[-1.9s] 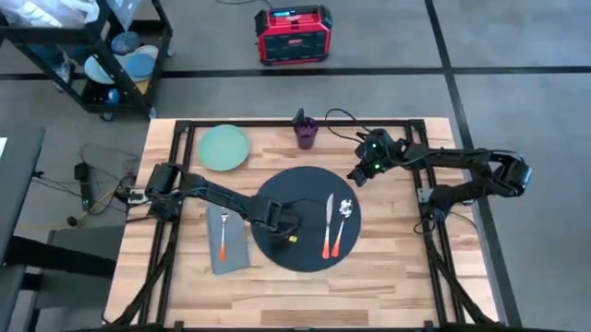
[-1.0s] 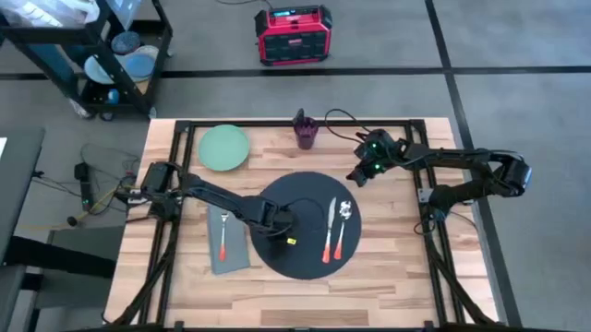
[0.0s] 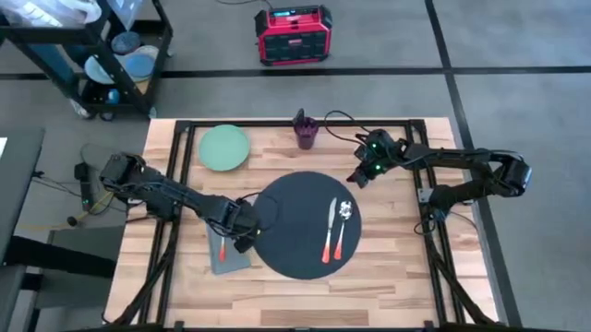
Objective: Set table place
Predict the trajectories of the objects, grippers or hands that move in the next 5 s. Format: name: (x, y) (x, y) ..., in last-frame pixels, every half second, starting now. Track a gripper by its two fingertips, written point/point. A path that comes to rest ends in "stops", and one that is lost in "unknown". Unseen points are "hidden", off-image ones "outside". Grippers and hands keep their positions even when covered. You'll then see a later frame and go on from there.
light green plate: (223, 148) (223, 148) (223, 148) (223, 148) (223, 148) (223, 148) (223, 148) (223, 148) (223, 148) (226, 147) (245, 146)
left gripper: (249, 243)/(256, 237) (246, 242)/(252, 237) (249, 236)/(255, 231) (251, 216)/(257, 209) (251, 199)/(258, 190) (250, 182)/(257, 173) (250, 169)/(257, 159) (251, 161)/(258, 150) (247, 160)/(254, 153) (248, 162)/(253, 159) (265, 167)/(270, 163)

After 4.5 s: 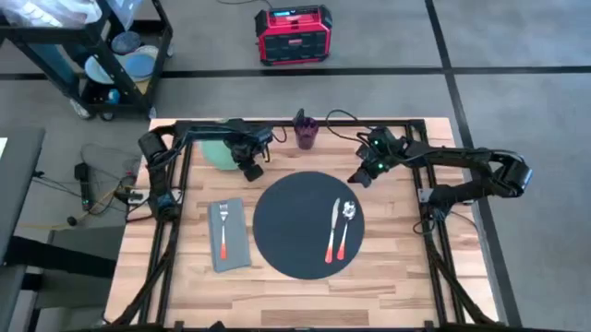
light green plate: (226, 147) (245, 146) (269, 165) (291, 199) (300, 209) (300, 211) (301, 214) (302, 216) (300, 218) stops
left gripper: (248, 162)/(253, 159) (265, 167)/(270, 163) (283, 191)/(287, 188) (292, 227)/(296, 225) (298, 237)/(303, 236) (298, 240)/(303, 238) (298, 242)/(303, 241) (298, 244)/(302, 243) (297, 247)/(304, 243) (291, 240)/(301, 233) (270, 191)/(277, 183)
right gripper: (346, 180)/(350, 183) (350, 177)/(354, 180) (360, 173)/(363, 175) (366, 166)/(369, 169) (366, 166)/(369, 169) (366, 166)/(369, 169) (366, 166)/(369, 169) (366, 166)/(369, 169) (365, 166)/(369, 169) (360, 159)/(364, 162) (341, 119)/(347, 123)

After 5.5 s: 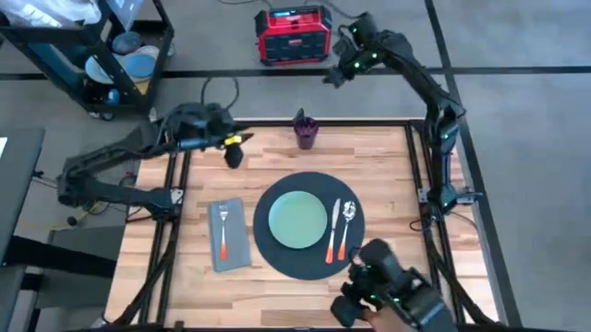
purple cup: (306, 134) (306, 134) (306, 134) (314, 136) (324, 139) (334, 141) (344, 149) (353, 157) (360, 163) stops
left gripper: (248, 141)/(254, 134) (243, 144)/(241, 137) (243, 146)/(239, 138) (242, 146)/(238, 139) (241, 147)/(237, 140) (240, 148)/(236, 141) (240, 148)/(236, 141) (240, 148)/(236, 140) (236, 148)/(233, 141) (217, 152)/(216, 144) (198, 155)/(200, 147)
right gripper: (322, 79)/(331, 84) (321, 88)/(328, 106) (310, 109)/(319, 122) (314, 118)/(323, 127) (321, 125)/(331, 131) (329, 131)/(338, 135) (340, 139)/(349, 143) (352, 148)/(360, 153) (364, 155)/(371, 161) (373, 155)/(376, 162) (382, 155)/(382, 164)

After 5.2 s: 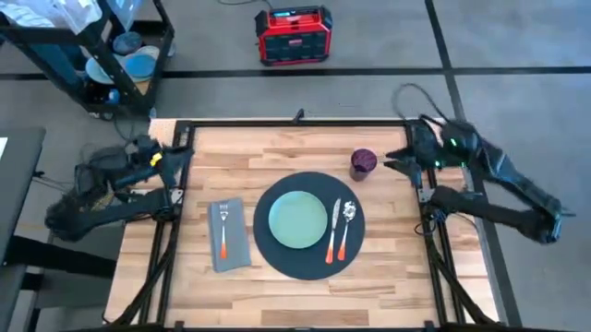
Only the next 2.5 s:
left gripper: (190, 157)/(193, 148) (223, 172)/(223, 167) (232, 176)/(230, 172) stops
right gripper: (386, 155)/(384, 164) (369, 184)/(369, 189) (366, 184)/(365, 189) stops

